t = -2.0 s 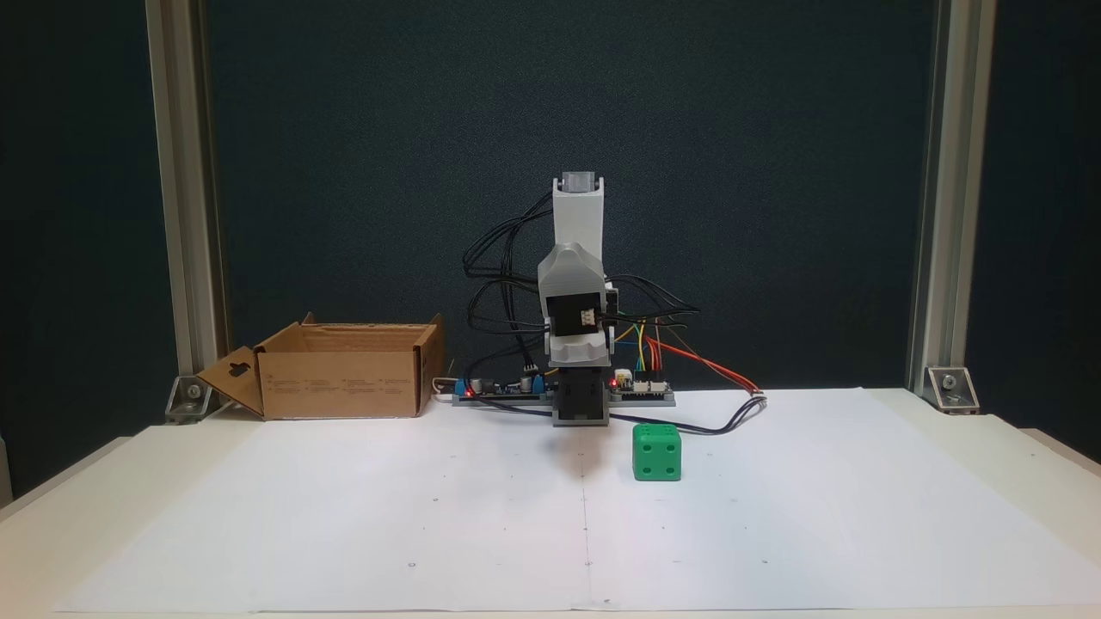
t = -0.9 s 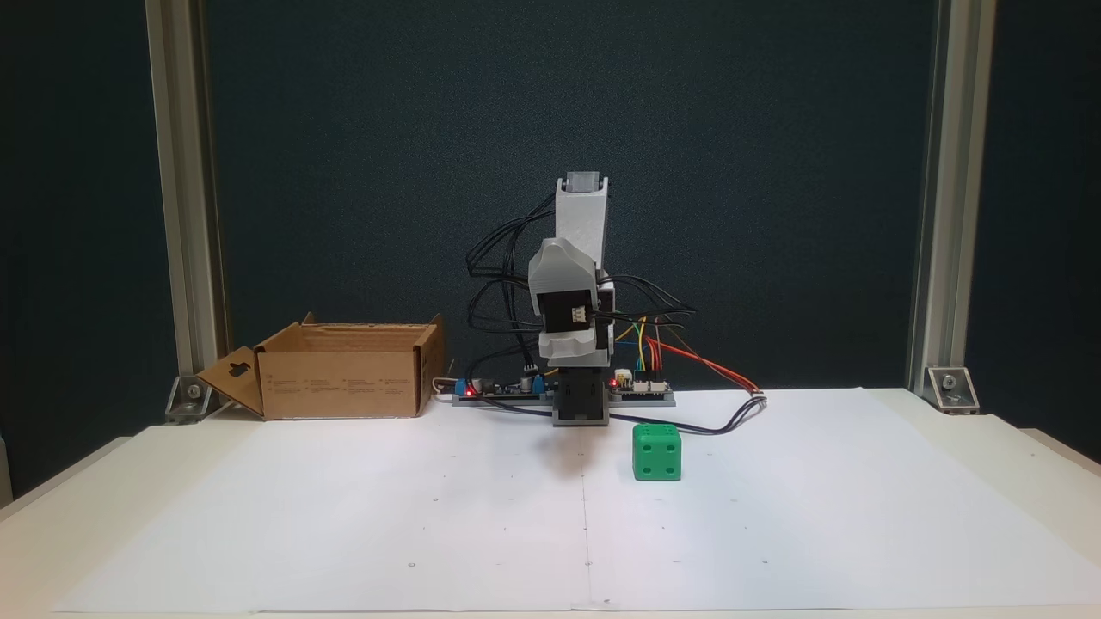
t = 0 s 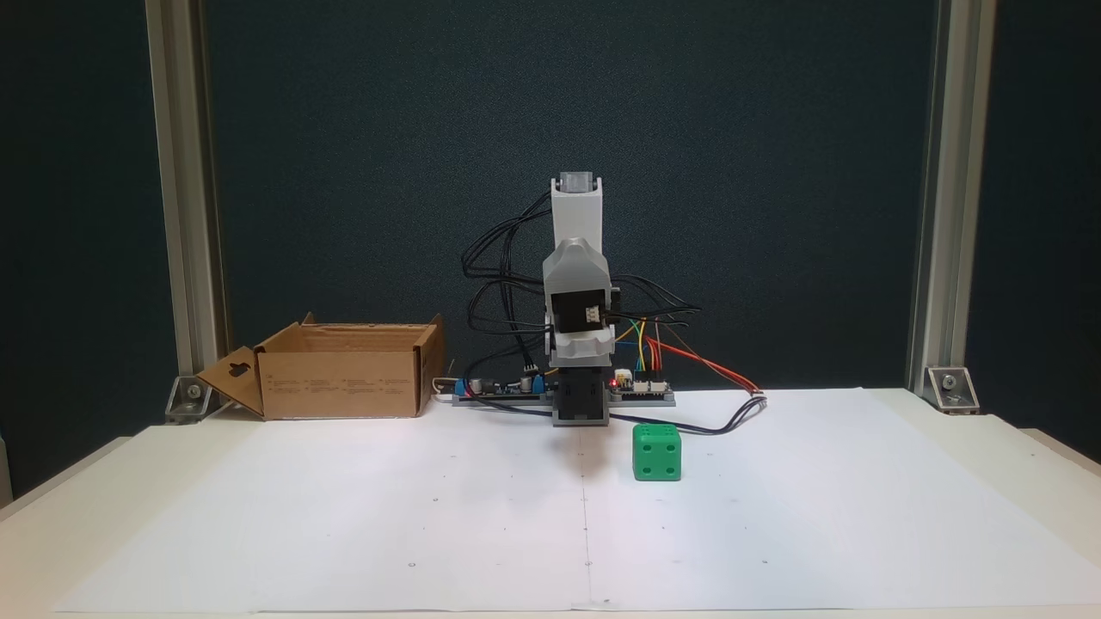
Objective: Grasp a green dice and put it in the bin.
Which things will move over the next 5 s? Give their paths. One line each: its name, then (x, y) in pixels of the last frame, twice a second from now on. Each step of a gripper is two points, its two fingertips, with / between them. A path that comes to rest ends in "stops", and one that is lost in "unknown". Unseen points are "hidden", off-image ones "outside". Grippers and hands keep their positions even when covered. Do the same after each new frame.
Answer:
gray robot gripper: (575, 242)/(581, 342) (557, 279)/(564, 382) (564, 240)/(569, 334) (612, 281)/(609, 335) (621, 326)/(618, 334) (629, 339)/(625, 338) (634, 351)/(630, 347) (645, 371)/(641, 367) (652, 402)/(647, 395) (654, 419)/(648, 412) (652, 444)/(647, 433)

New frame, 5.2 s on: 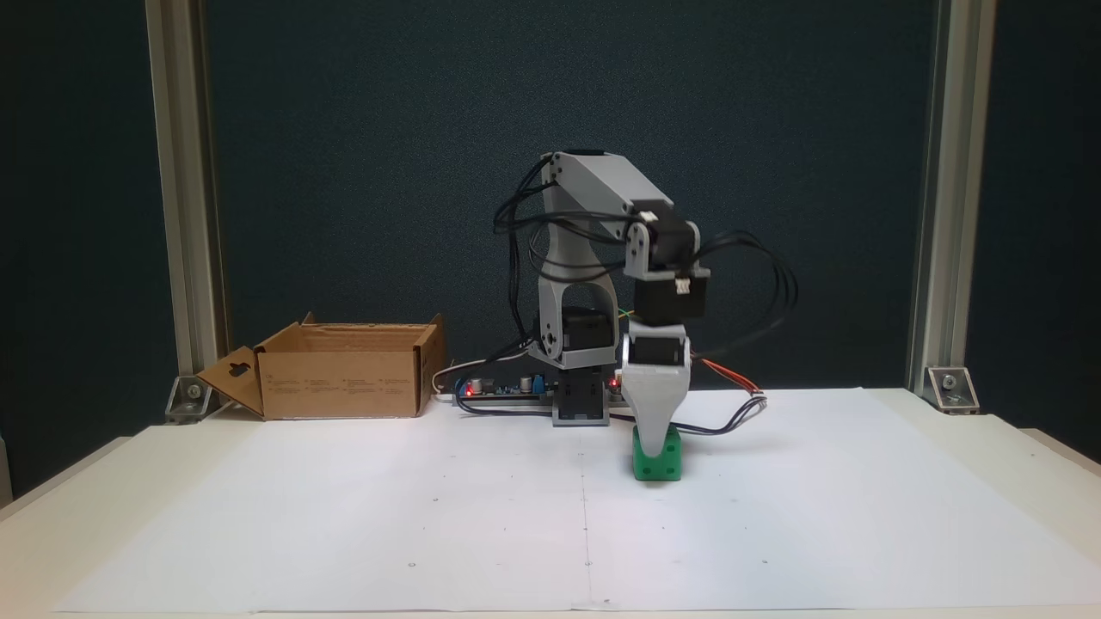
green dice: (657, 452) (657, 452) (657, 452) (657, 452) (657, 452) (615, 400) (562, 334) (509, 268) (403, 284) (344, 304) (351, 318)
gray robot gripper: (652, 454)/(647, 442) (653, 473)/(647, 455) (651, 480)/(645, 461) (650, 484)/(645, 464) (650, 484)/(645, 464) (602, 426)/(612, 412) (541, 355)/(571, 346) (480, 284)/(530, 280) (371, 296)/(426, 300) (313, 312)/(368, 319) (318, 321)/(376, 327)

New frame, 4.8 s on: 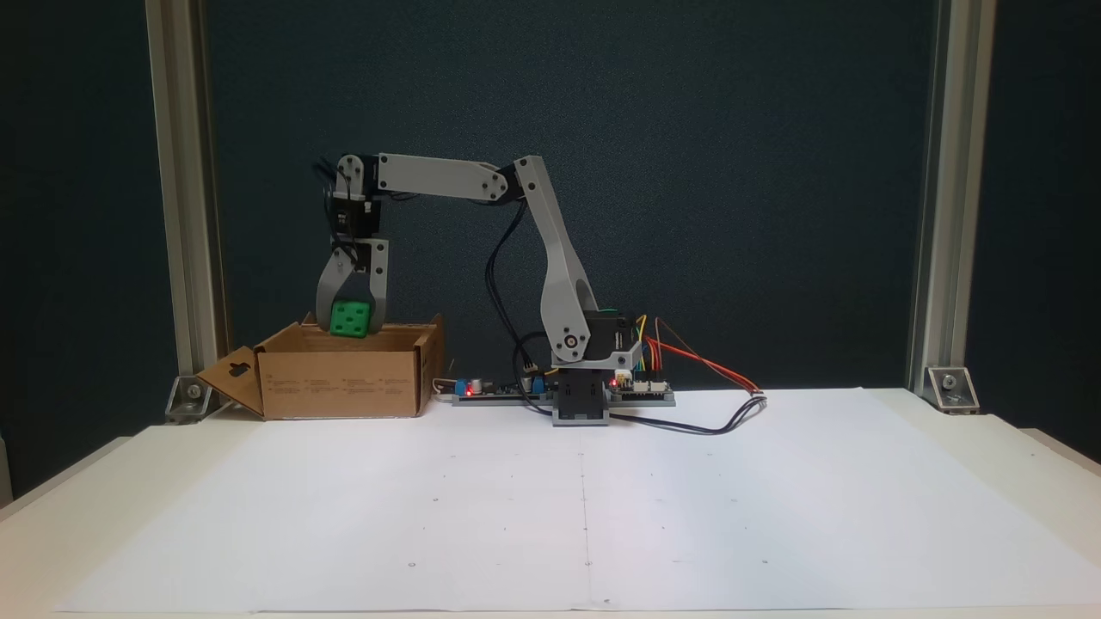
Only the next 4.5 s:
gray robot gripper: (323, 327)/(375, 330) (310, 313)/(379, 322) (360, 241)/(420, 290) (503, 299)/(533, 360) (561, 321)/(568, 403) (571, 315)/(575, 410) (573, 240)/(579, 339) (573, 222)/(580, 322) stops

